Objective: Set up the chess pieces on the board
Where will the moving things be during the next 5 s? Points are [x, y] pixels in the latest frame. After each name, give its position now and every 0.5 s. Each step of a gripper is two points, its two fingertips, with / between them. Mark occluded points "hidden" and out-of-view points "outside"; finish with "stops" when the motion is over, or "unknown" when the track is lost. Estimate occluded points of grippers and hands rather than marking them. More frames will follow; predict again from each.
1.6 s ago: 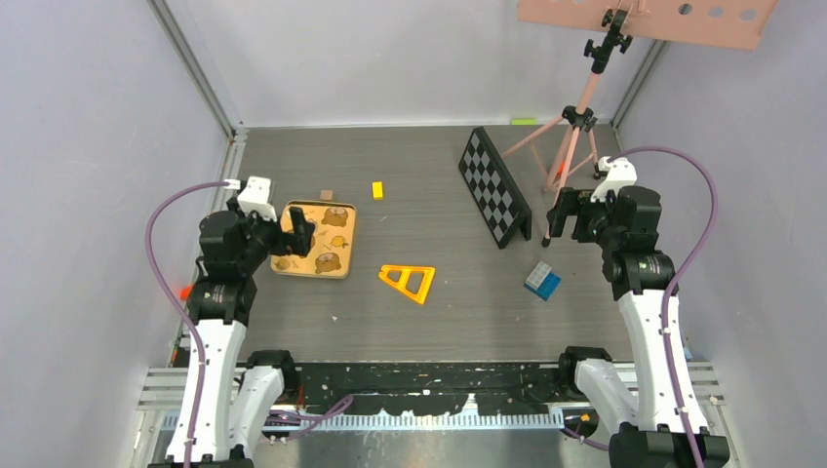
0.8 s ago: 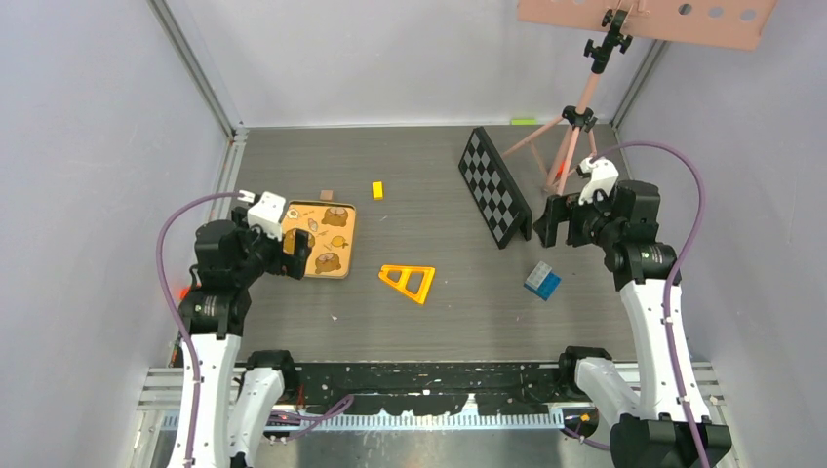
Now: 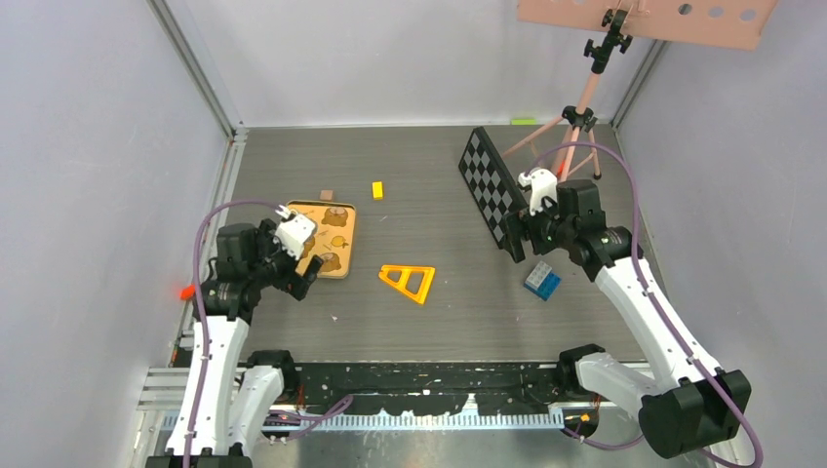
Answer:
folding chessboard: [495, 186] [495, 186] [495, 186] [495, 186] [495, 186] [492, 186] [486, 185] [476, 190] [467, 202] [464, 210] [464, 211]
robot's left gripper: [283, 250]/[315, 275] [291, 254]/[315, 286] [299, 262]/[314, 298] [304, 244]/[321, 280] [314, 232]/[337, 265] [325, 226]/[348, 259] [333, 225]/[355, 259] [336, 226]/[357, 260] [338, 228]/[359, 261] stops
robot's right gripper: [506, 245]/[539, 228] [503, 250]/[536, 236] [501, 251]/[533, 240] [498, 255]/[529, 246] [493, 242]/[521, 238] [492, 228]/[516, 229] [499, 224]/[504, 225] [486, 229]/[491, 230] [473, 239]/[477, 242] [463, 250]/[478, 258] [472, 227]/[499, 229]

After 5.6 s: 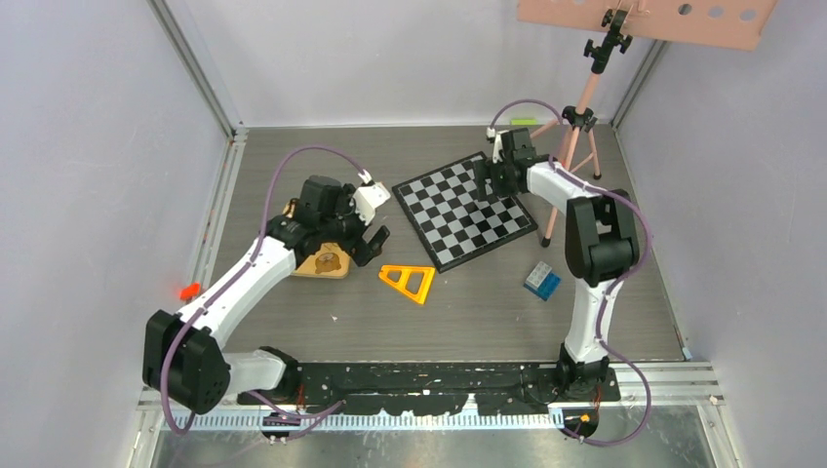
folding chessboard: [464, 211] [464, 211] [457, 219] [448, 230] [448, 230] [448, 231] [448, 237] [448, 242] [451, 247] stops
yellow triangular frame: [408, 282] [408, 282] [392, 288] [372, 295] [372, 295] [372, 295] [369, 295] [366, 296] [366, 296] stops
robot's left gripper: [359, 222]/[381, 251] [366, 225]/[388, 252] [373, 222]/[397, 245] [376, 229]/[404, 243] [380, 232]/[410, 240] [384, 234]/[414, 241] [392, 239]/[418, 246] [393, 243]/[417, 252] [393, 249]/[416, 261] [393, 254]/[416, 266] [395, 241]/[419, 253]
robot's right gripper: [480, 197]/[510, 191] [487, 191]/[516, 186] [481, 209]/[505, 204] [484, 228]/[510, 221] [483, 228]/[508, 224] [476, 230]/[500, 228] [479, 245]/[501, 243] [481, 256]/[504, 253] [483, 259]/[506, 255] [484, 267]/[507, 262] [482, 277]/[504, 272]

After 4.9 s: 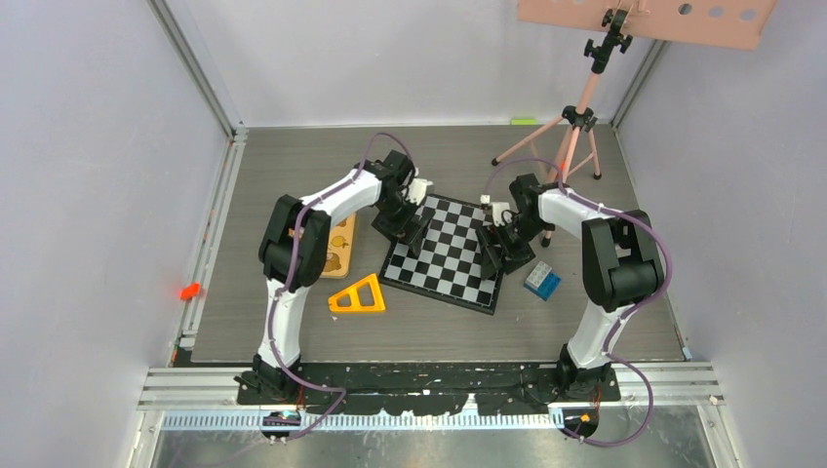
folding chessboard: [446, 252] [453, 246] [457, 241] [457, 240] [457, 242] [450, 256] [447, 263] [450, 271] [453, 282] [443, 283] [442, 283]
robot's left gripper: [394, 241]/[419, 253] [396, 253]/[418, 266] [413, 289]/[428, 306] [399, 204]/[422, 221] [416, 202]/[439, 210] [400, 230]/[423, 238] [393, 253]/[415, 263] [392, 281]/[412, 296] [392, 302]/[409, 317] [380, 270]/[399, 291] [299, 227]/[330, 253]
robot's right gripper: [482, 278]/[504, 272] [485, 256]/[509, 250] [479, 224]/[503, 217] [487, 225]/[512, 215] [492, 279]/[512, 263] [494, 296]/[513, 282] [494, 288]/[515, 275] [491, 275]/[512, 262] [484, 272]/[505, 260] [477, 276]/[497, 264] [475, 259]/[497, 245]

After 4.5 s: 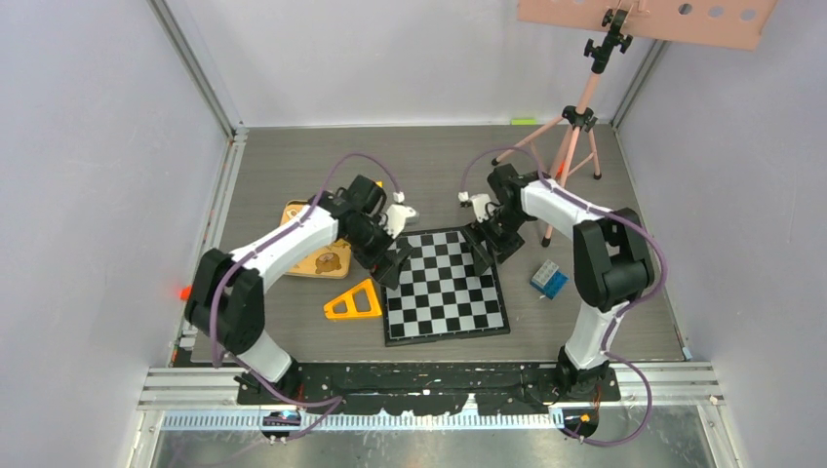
tin lid with bear pictures: [314, 239] [314, 239] [314, 239] [314, 239] [313, 238] [311, 233] [312, 228] [333, 206] [409, 169] [455, 175] [451, 183]
robot's left gripper: [377, 265]/[396, 287] [291, 227]/[323, 250] [262, 233]/[297, 231] [273, 231]/[305, 225] [283, 242]/[312, 236] [288, 239]/[316, 233] [292, 243]/[320, 239] [279, 209]/[309, 209] [276, 195]/[307, 195] [284, 206]/[314, 205] [289, 210]/[318, 209]
robot's right gripper: [477, 274]/[498, 262] [473, 258]/[494, 244] [387, 228]/[407, 222] [347, 238]/[363, 242] [339, 230]/[351, 237] [341, 232]/[346, 235] [342, 228]/[344, 230] [357, 202]/[359, 204] [413, 153]/[415, 154] [449, 176]/[451, 175] [423, 182]/[425, 181]

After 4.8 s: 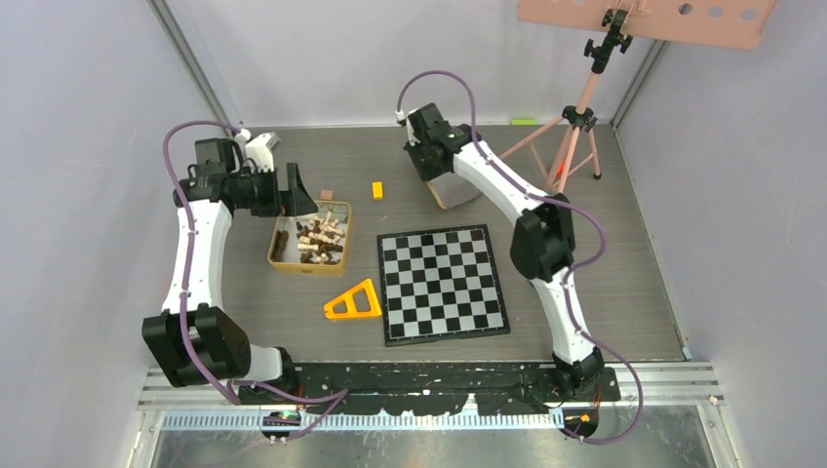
yellow tin of chess pieces: [311, 239] [311, 239] [311, 239] [313, 243] [318, 251] [322, 257] [325, 260] stops
brown chess piece: [319, 221] hidden hidden hidden hidden hidden hidden [333, 247] stops
robot's left gripper: [288, 208]/[317, 207] [292, 222]/[323, 223] [318, 243]/[344, 256] [330, 266]/[353, 278] [342, 285]/[365, 289] [359, 295]/[380, 288] [354, 281]/[377, 280] [319, 240]/[348, 253] [326, 240]/[342, 248] [330, 244]/[342, 250] [333, 247]/[339, 249]
robot's right gripper: [425, 177]/[427, 176] [416, 192]/[423, 190] [414, 193]/[430, 190] [457, 216]/[473, 210] [474, 230]/[489, 222] [484, 230]/[499, 222] [488, 232]/[503, 224] [489, 240]/[503, 232] [494, 247]/[506, 240] stops

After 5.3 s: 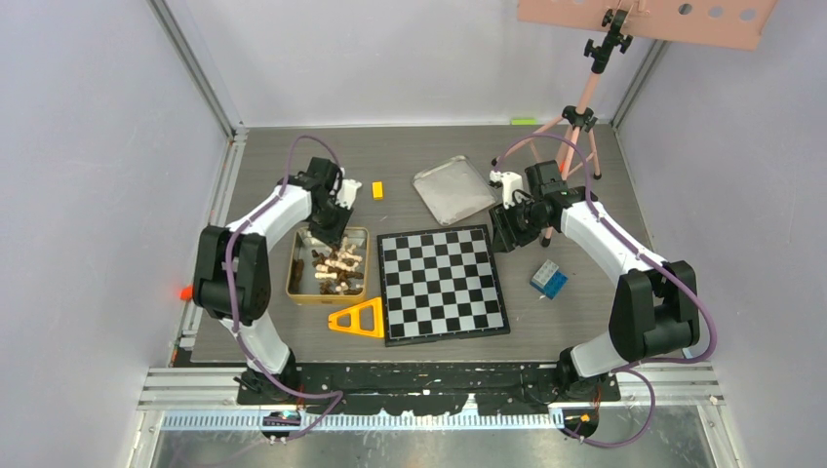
brown chess piece: [333, 247] hidden hidden hidden hidden hidden hidden [389, 242] stops
robot's left gripper: [334, 245]/[338, 247] [353, 226]/[357, 228] [394, 237]/[397, 240] [394, 229]/[397, 232] [390, 233]/[393, 236] [387, 233]/[392, 238] [383, 234]/[393, 242] [331, 217]/[348, 228] [305, 247]/[320, 254] [307, 246]/[316, 251] [312, 248]/[315, 249]

